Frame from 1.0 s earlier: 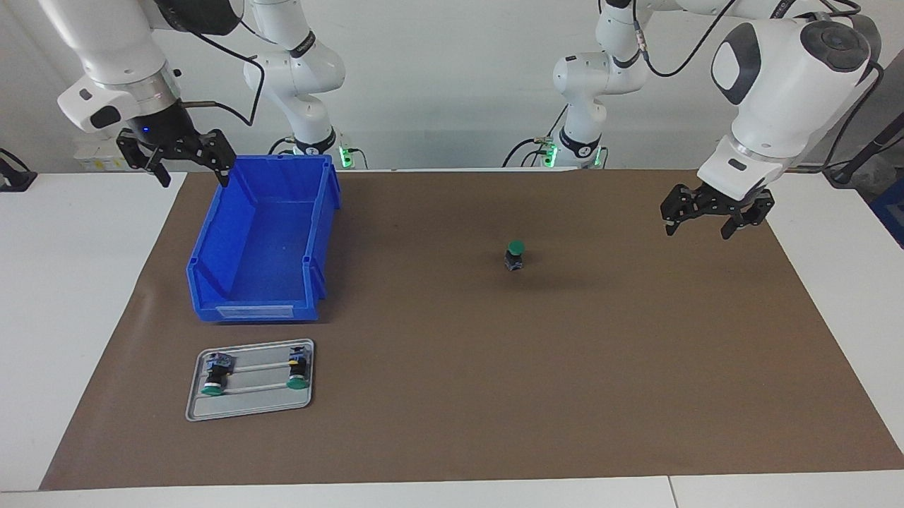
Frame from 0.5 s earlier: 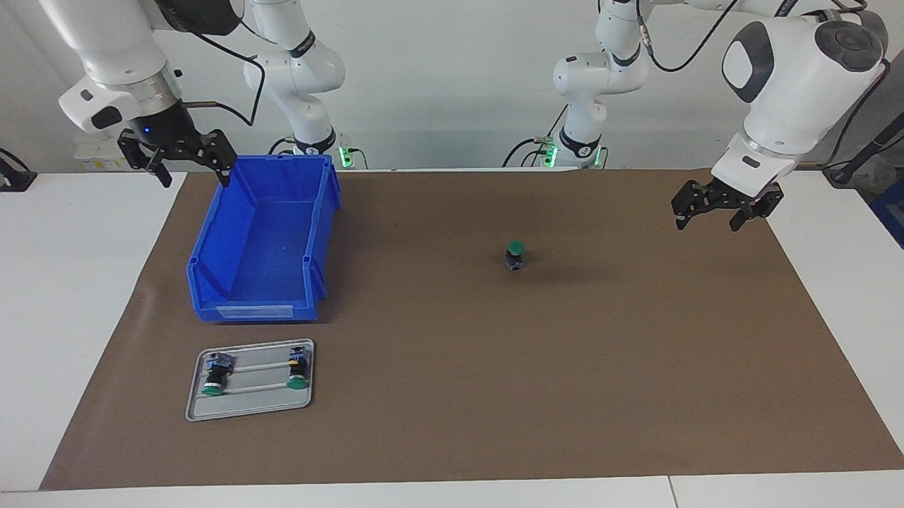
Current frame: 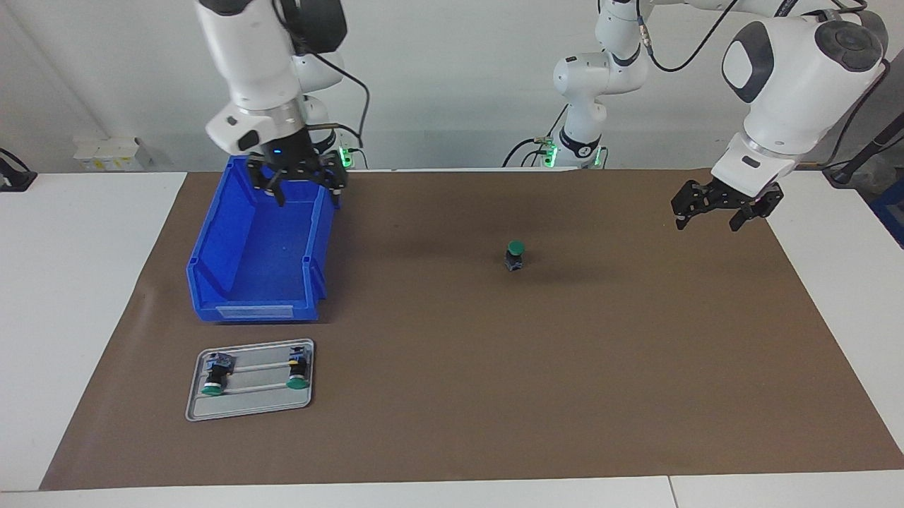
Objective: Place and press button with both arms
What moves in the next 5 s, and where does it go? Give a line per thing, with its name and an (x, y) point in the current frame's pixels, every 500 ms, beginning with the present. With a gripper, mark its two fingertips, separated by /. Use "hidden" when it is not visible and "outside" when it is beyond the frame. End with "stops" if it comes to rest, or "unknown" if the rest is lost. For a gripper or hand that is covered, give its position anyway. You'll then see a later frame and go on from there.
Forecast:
green push button: (514, 255) (514, 255) (514, 255) (514, 255) (514, 255) (474, 275) (405, 273) (331, 268) (262, 262) (270, 263) (270, 265)
robot's right gripper: (311, 205)/(359, 204) (468, 234)/(509, 231) (505, 258)/(541, 251) (505, 265)/(537, 255) (510, 265)/(523, 261) (484, 280)/(499, 278) (315, 302)/(334, 302) (245, 282)/(263, 281) (258, 268)/(273, 268) (260, 269)/(282, 268) (214, 245)/(258, 245)

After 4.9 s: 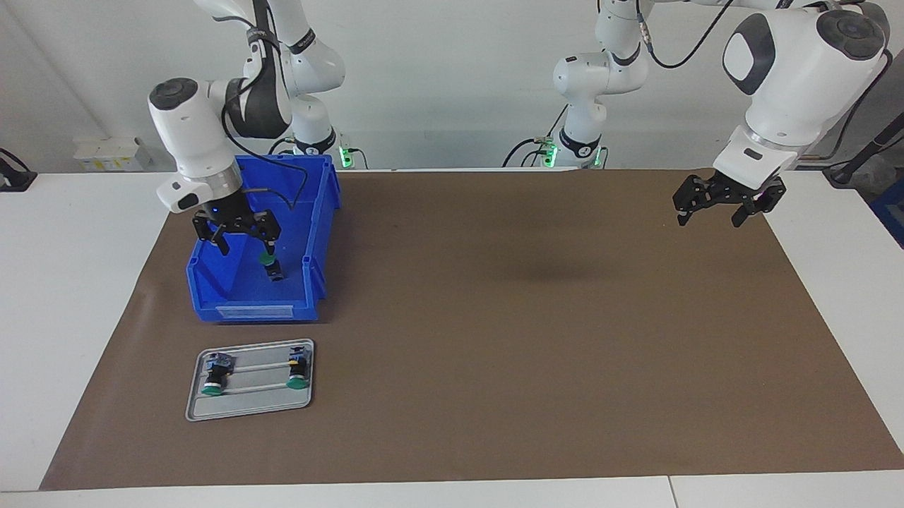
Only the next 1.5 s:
robot's right gripper: (230, 254)/(272, 254) (174, 213)/(222, 215) (141, 173)/(194, 178) (144, 183)/(198, 187)

